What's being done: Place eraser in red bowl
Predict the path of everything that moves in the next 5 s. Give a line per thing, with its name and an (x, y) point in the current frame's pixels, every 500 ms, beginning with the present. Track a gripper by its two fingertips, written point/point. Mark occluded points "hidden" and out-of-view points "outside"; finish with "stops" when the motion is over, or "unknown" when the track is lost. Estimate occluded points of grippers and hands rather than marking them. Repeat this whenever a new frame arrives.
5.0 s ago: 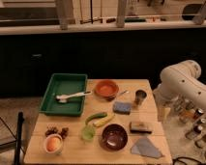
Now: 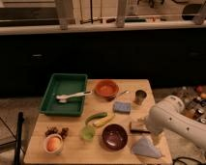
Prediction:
robot's right gripper: (155, 144)/(139, 122) (155, 143)/(138, 122) (155, 141)/(138, 122) (156, 140)/(137, 122) (157, 139)/(138, 122) (155, 139)/(137, 121) (152, 138)/(136, 119) (151, 138)/(136, 119) (152, 140)/(143, 118) (151, 138)/(144, 117) (147, 137)/(140, 115)

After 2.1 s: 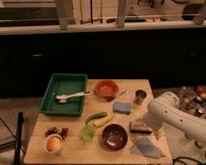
wood-backed eraser: (141, 127) (141, 127) (141, 127) (141, 127) (141, 127) (141, 127) (141, 127) (141, 126) (140, 124) (140, 122) (140, 120)
robot's right gripper: (157, 139)/(138, 122) (154, 138)/(136, 120) (151, 138)/(136, 119) (151, 139)/(137, 119) (152, 139)/(144, 118) (150, 138)/(143, 116) (147, 137)/(140, 116) (147, 138)/(141, 117) (145, 133)/(142, 123) (144, 128)/(144, 127) (144, 127)/(144, 125)

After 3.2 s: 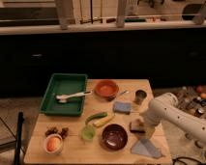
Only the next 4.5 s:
wood-backed eraser: (141, 127) (141, 125) (140, 123) (140, 121) (140, 119) (140, 117) (140, 115) (140, 112) (140, 110) (140, 108)
robot's right gripper: (147, 138)/(140, 116) (146, 137)/(141, 119) (144, 130)/(143, 125) (145, 128)/(144, 126) (145, 126)/(144, 125) (146, 122)/(146, 121) (147, 117)/(147, 116) (146, 115)/(145, 113) (145, 111)/(144, 109) (143, 108)/(142, 106)

